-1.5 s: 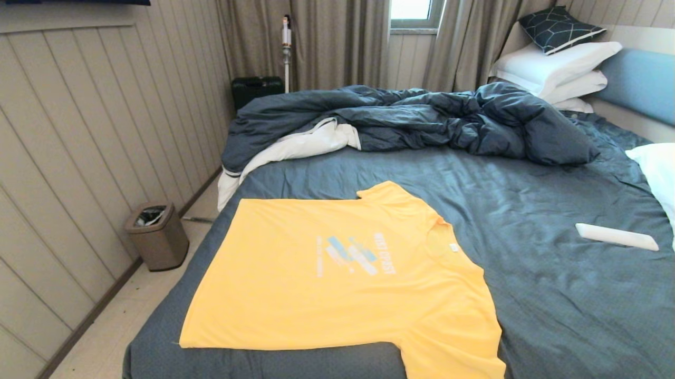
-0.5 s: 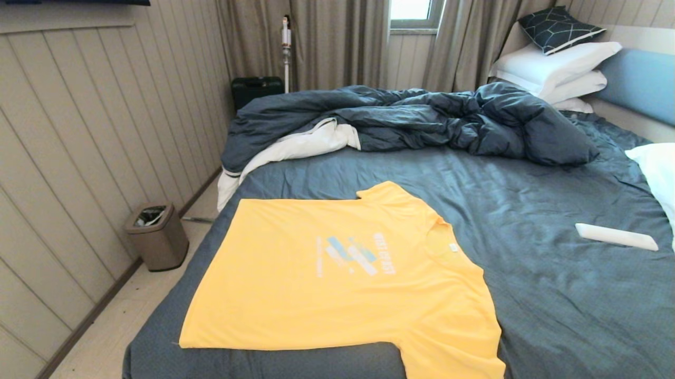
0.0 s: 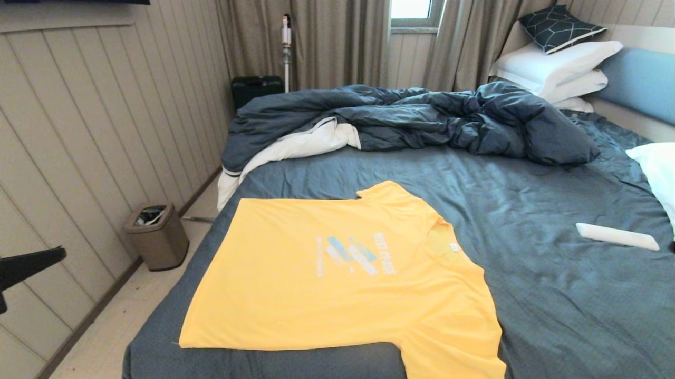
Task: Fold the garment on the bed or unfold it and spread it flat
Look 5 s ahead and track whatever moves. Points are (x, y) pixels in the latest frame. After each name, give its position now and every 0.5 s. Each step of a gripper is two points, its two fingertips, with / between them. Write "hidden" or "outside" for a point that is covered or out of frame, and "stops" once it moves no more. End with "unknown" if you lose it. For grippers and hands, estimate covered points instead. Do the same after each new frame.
robot's left gripper: (63, 256)/(65, 256) (156, 271)/(157, 271) (166, 290)/(166, 290) (171, 306)/(172, 305) (166, 323)/(188, 315) (176, 324)/(206, 316) (183, 318)/(215, 309) (190, 312)/(222, 303) (205, 313)/(213, 311) stops
robot's right gripper: (659, 241)/(661, 242) (562, 266)/(564, 267) (572, 309)/(573, 310) (563, 303)/(564, 304) (562, 295)/(563, 296) (567, 291)/(568, 292) (567, 290)/(568, 291) (567, 292)/(568, 293) (567, 295)/(568, 296) (560, 312)/(563, 314) (523, 310)/(548, 320)

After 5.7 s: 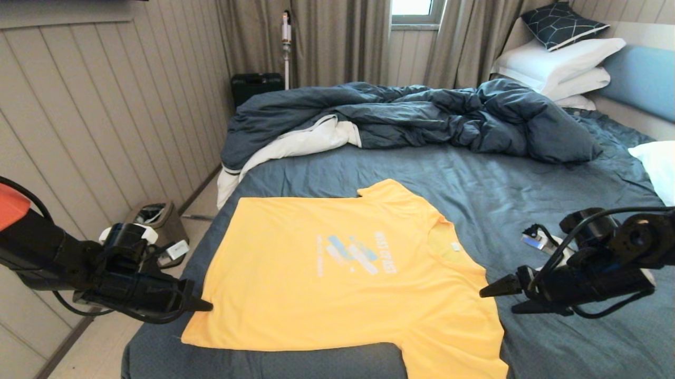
yellow T-shirt: (344, 279) (344, 279) (344, 279) (345, 281) (349, 291) (354, 301) (360, 308) (364, 286) (366, 282) stops
robot's left gripper: (210, 311)/(211, 311) (210, 311)/(211, 311) (211, 312)/(211, 312) (211, 315)/(211, 315) (202, 325)/(203, 324) (194, 342)/(194, 341) (187, 356)/(188, 356) (199, 304)/(199, 304) (213, 289)/(214, 289) (218, 283)/(219, 283) (215, 282)/(216, 282)
robot's right gripper: (480, 296)/(513, 310) (456, 294)/(489, 307) (463, 302)/(480, 309) (486, 317)/(487, 317) (510, 332)/(512, 333) (535, 353)/(536, 353) (552, 361)/(553, 361) (534, 307)/(536, 308) (497, 286)/(498, 286) (489, 284)/(490, 284) (486, 281)/(491, 283)

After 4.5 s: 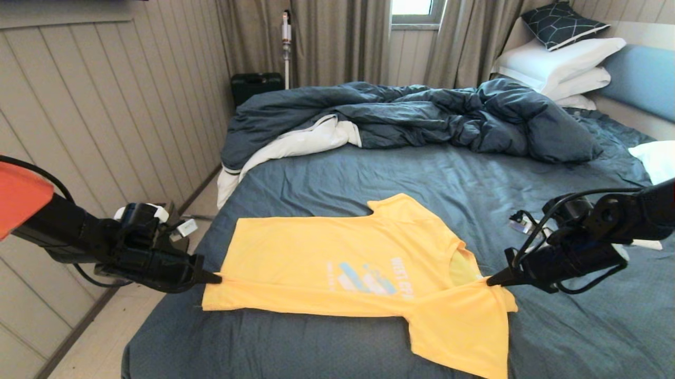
robot's left gripper: (218, 284)/(219, 283) (216, 282)/(216, 282) (208, 287)/(223, 283) (191, 288)/(217, 281) (176, 303)/(186, 300) (169, 334)/(169, 334) (161, 355)/(162, 355) (156, 356)/(157, 355) (155, 350)/(156, 350) (156, 341)/(157, 341) (157, 333)/(158, 333)
robot's right gripper: (489, 284)/(490, 284) (487, 281)/(490, 282) (477, 276)/(499, 285) (489, 270)/(519, 282) (502, 283)/(538, 296) (509, 323)/(538, 330) (514, 352)/(515, 352) (504, 359)/(523, 359) (482, 363)/(512, 360) (464, 342)/(499, 344) (462, 349)/(490, 350)

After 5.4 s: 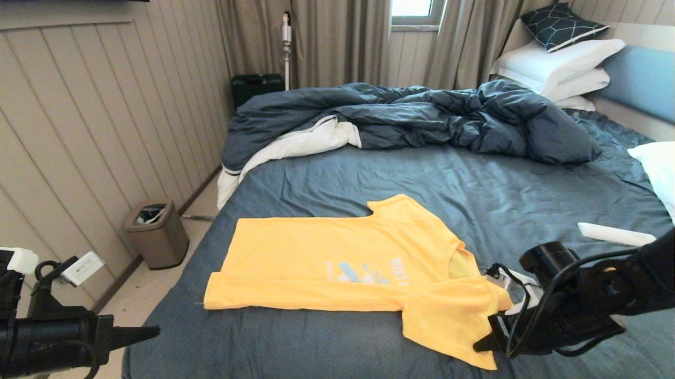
yellow T-shirt: (368, 277) (367, 275) (360, 267) (358, 264) stops
robot's left gripper: (157, 334)/(158, 334) (157, 333)/(158, 333) (156, 328)/(157, 328) (156, 322)/(156, 322) (156, 314)/(157, 314) (156, 312)/(157, 311) (157, 313)/(158, 312) (167, 308)/(167, 308) (219, 310)/(220, 310) (293, 298)/(295, 298) (326, 288)/(327, 289)
robot's right gripper: (476, 349)/(478, 349) (479, 342)/(480, 342) (468, 286)/(469, 287) (453, 249)/(454, 250) (445, 235)/(446, 235) (437, 238)/(441, 240) (431, 230)/(454, 240) (452, 236)/(461, 239) (470, 272)/(471, 272) (471, 272)/(472, 273) (474, 275)/(476, 276)

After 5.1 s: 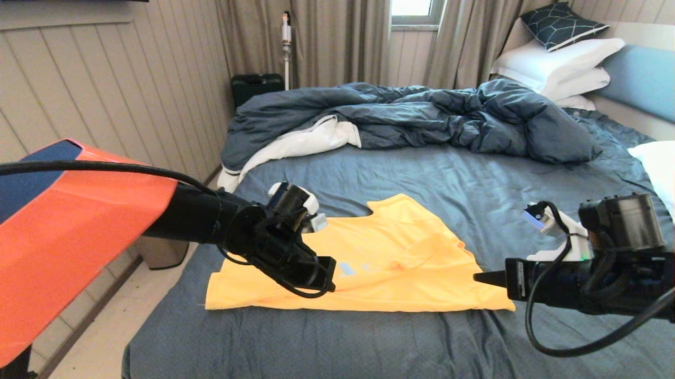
robot's left gripper: (330, 290)/(331, 290) (353, 292)/(354, 292) (358, 291)/(359, 291) (355, 289)/(356, 289) (345, 291)/(346, 291) (334, 296)/(335, 296) (324, 295)/(324, 295) (317, 288)/(317, 288) (316, 274)/(317, 275) (311, 261)/(312, 261) (300, 274)/(301, 274)

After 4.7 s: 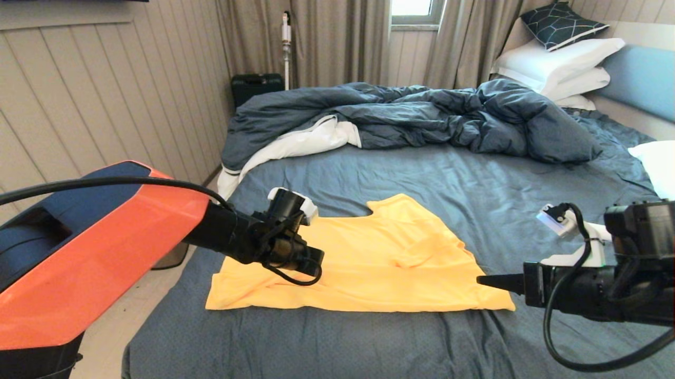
robot's left gripper: (310, 262)/(311, 262) (291, 279)/(292, 280) (268, 273)/(269, 273) (264, 270)/(264, 270) (252, 263)/(253, 263) (258, 283)/(259, 283) (269, 296)/(270, 296) (250, 286)/(251, 286) (242, 266)/(243, 266) (248, 258)/(249, 258) (240, 252)/(240, 252)

